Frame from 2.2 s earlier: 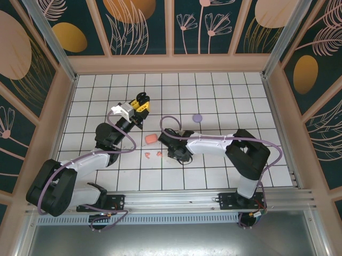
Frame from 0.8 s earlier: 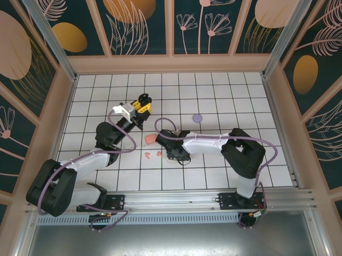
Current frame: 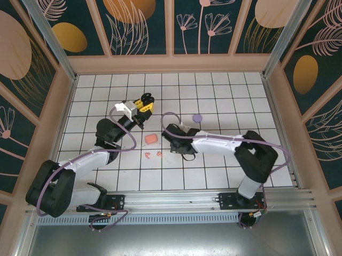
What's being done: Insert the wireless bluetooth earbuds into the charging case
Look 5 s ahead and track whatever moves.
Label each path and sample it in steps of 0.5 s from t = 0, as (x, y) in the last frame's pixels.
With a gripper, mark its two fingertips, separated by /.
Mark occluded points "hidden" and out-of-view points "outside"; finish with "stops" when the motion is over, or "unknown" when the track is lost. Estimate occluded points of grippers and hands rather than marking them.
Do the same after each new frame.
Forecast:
black charging case: (148, 99) (155, 99) (163, 97) (165, 95) (165, 96) (166, 96) (166, 97) (167, 97) (166, 95) (166, 94) (165, 92)
robot's left gripper: (149, 100)/(152, 103) (154, 97)/(156, 101) (165, 98)/(167, 102) (167, 96)/(169, 101) (167, 97)/(170, 101) (168, 97)/(170, 101) (168, 98)/(170, 102) (169, 98)/(171, 102) (169, 98)/(171, 102) (169, 96)/(171, 100) (167, 93)/(170, 97)
robot's right gripper: (179, 146)/(181, 146) (184, 98)/(185, 98) (175, 81)/(176, 80) (166, 91)/(167, 90) (169, 91)/(170, 91) (169, 90)/(170, 90) (169, 90)/(170, 90) (170, 92)/(171, 92) (170, 91)/(171, 91) (168, 86)/(169, 86) (173, 89)/(174, 89)

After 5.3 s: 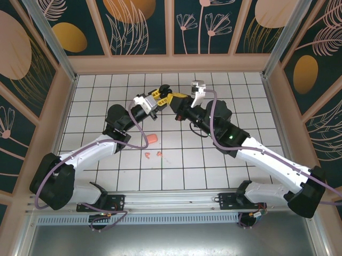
black charging case: (165, 91) (165, 92) (166, 92) (166, 92) (165, 92) (165, 92) hidden hidden (173, 99) (174, 102) (177, 105)
robot's left gripper: (166, 92)/(169, 96) (166, 92)/(169, 96) (167, 93)/(169, 97) (167, 93)/(169, 97) (167, 93)/(169, 97) (166, 93)/(169, 97) (169, 93)/(172, 97) (171, 95)/(173, 98) (174, 102)/(176, 105) (175, 104)/(177, 108) (178, 106)/(179, 110)
robot's right gripper: (171, 95)/(171, 95) (174, 91)/(175, 90) (171, 90)/(172, 90) (170, 89)/(171, 89) (169, 90)/(170, 90) (166, 89)/(169, 88) (165, 85)/(178, 85) (176, 68)/(188, 69) (173, 73)/(173, 73) (171, 85)/(172, 85) (174, 96)/(174, 96)

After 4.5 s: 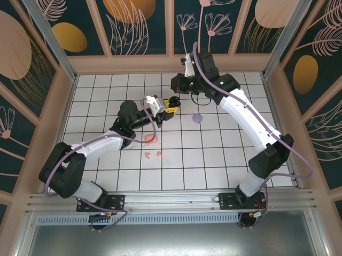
black charging case: (174, 102) (177, 105) (179, 103) (182, 108) (186, 115) (187, 117) (187, 118) (186, 118) hidden hidden (186, 118)
robot's left gripper: (175, 104)/(177, 108) (178, 106)/(179, 110) (179, 103)/(180, 106) (182, 109)/(184, 109) (187, 119)/(189, 118) (188, 119)/(190, 117) (186, 118)/(191, 115) (175, 113)/(183, 111) (140, 88)/(154, 85) (106, 93)/(124, 86) (93, 98)/(108, 86)
robot's right gripper: (171, 85)/(172, 85) (174, 96)/(174, 96) (195, 88)/(196, 88) (203, 105)/(211, 109) (202, 102)/(212, 107) (204, 102)/(215, 107) (204, 102)/(215, 107) (205, 101)/(215, 106) (184, 117)/(196, 120) (156, 130)/(170, 129) (145, 136)/(160, 133)

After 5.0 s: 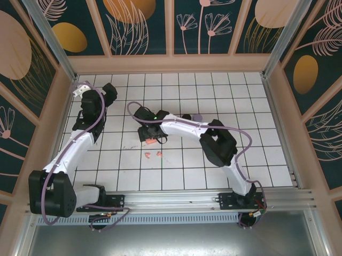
pink charging case: (151, 139) (151, 139) (151, 139) (151, 139) hidden hidden (165, 93) (161, 94) (158, 95) stops
robot's left gripper: (93, 98)/(108, 86) (93, 99)/(107, 87) (93, 99)/(108, 87) (95, 100)/(110, 89) (99, 101)/(113, 90) (117, 103)/(129, 98) (146, 104)/(153, 106) (153, 100)/(157, 102) (156, 99)/(159, 100) stops
robot's right gripper: (145, 136)/(160, 133) (145, 140)/(159, 136) (146, 141)/(158, 137) (146, 140)/(159, 137) (148, 138)/(158, 136) (164, 104)/(174, 106) (165, 88)/(173, 95) (157, 90)/(164, 97) (155, 92)/(162, 99) stops

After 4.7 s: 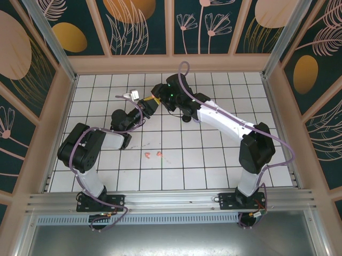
pink charging case: (158, 95) (158, 96) (160, 97) (166, 98) (170, 103) stops
robot's left gripper: (157, 97)/(159, 97) (157, 97)/(159, 97) (158, 97)/(159, 98) (166, 99)/(167, 99) (169, 104)/(170, 105) stops
robot's right gripper: (154, 92)/(161, 99) (154, 92)/(162, 99) (167, 82)/(176, 94) (184, 103)/(196, 106) (176, 105)/(186, 101) (174, 104)/(183, 101) (182, 101)/(191, 100) (181, 106)/(185, 104) (178, 104)/(182, 103) (177, 104)/(179, 103) (176, 102)/(177, 102)

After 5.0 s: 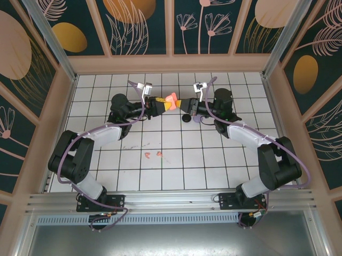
pink charging case: (172, 101) (177, 99) (183, 97) (186, 97) (191, 99) (186, 100) (183, 102) (182, 103) (179, 104) (177, 105) (175, 105)
robot's left gripper: (171, 103)/(171, 104) (169, 99)/(171, 102) (159, 93)/(168, 99) (152, 85)/(165, 93) (157, 83)/(169, 95) (164, 94)/(172, 105) (166, 98)/(172, 109) (169, 98)/(174, 109) (171, 103)/(174, 112) (172, 103)/(174, 111) (173, 106)/(174, 110)
robot's right gripper: (176, 102)/(177, 102) (177, 101)/(177, 101) (188, 98)/(188, 99) (193, 99)/(193, 99) (198, 100)/(198, 100) (193, 102)/(193, 101) (189, 101)/(189, 101) (189, 102)/(189, 102) (186, 103)/(187, 103) (180, 105)/(180, 105) (179, 104)/(179, 104)

